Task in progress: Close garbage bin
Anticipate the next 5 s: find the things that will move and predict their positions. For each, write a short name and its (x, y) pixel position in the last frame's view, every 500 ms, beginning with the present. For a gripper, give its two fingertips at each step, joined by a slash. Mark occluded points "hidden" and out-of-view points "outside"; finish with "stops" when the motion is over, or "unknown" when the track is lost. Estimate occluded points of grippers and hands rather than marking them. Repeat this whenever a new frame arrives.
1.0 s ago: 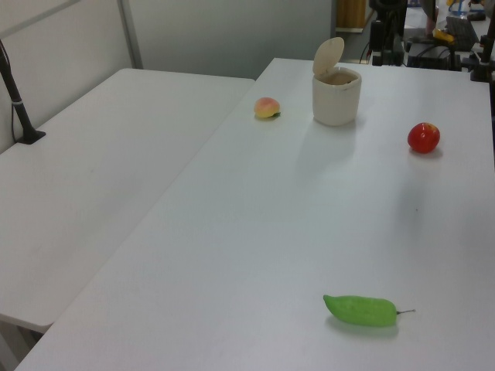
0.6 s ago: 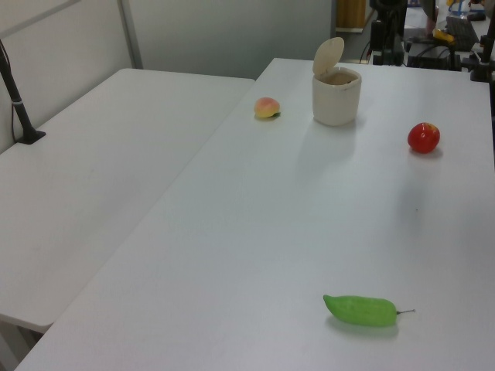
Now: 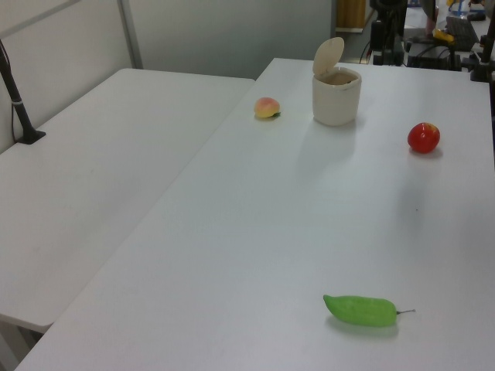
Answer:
white garbage bin lid: (329, 56) (329, 56) (329, 56) (329, 56) (329, 56) (329, 56) (331, 60) (335, 69) (337, 75) stops
gripper: (389, 48)/(378, 64) (385, 59)/(381, 66) (383, 57)/(383, 57) (360, 37)/(360, 37) (347, 21)/(347, 21) (336, 31)/(336, 31) (335, 45)/(335, 45) (344, 67)/(344, 67) (346, 74)/(346, 74) (347, 79)/(347, 79) (348, 78)/(348, 78)

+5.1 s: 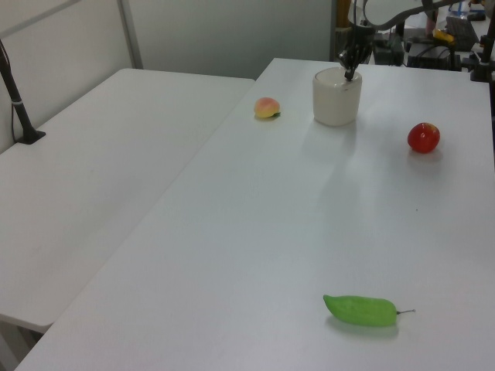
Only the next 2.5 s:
gripper: (349, 77)/(349, 77) (344, 70)/(344, 70) (352, 77)/(351, 77) (375, 62)/(375, 62) (388, 48)/(386, 54) (392, 38)/(385, 55)

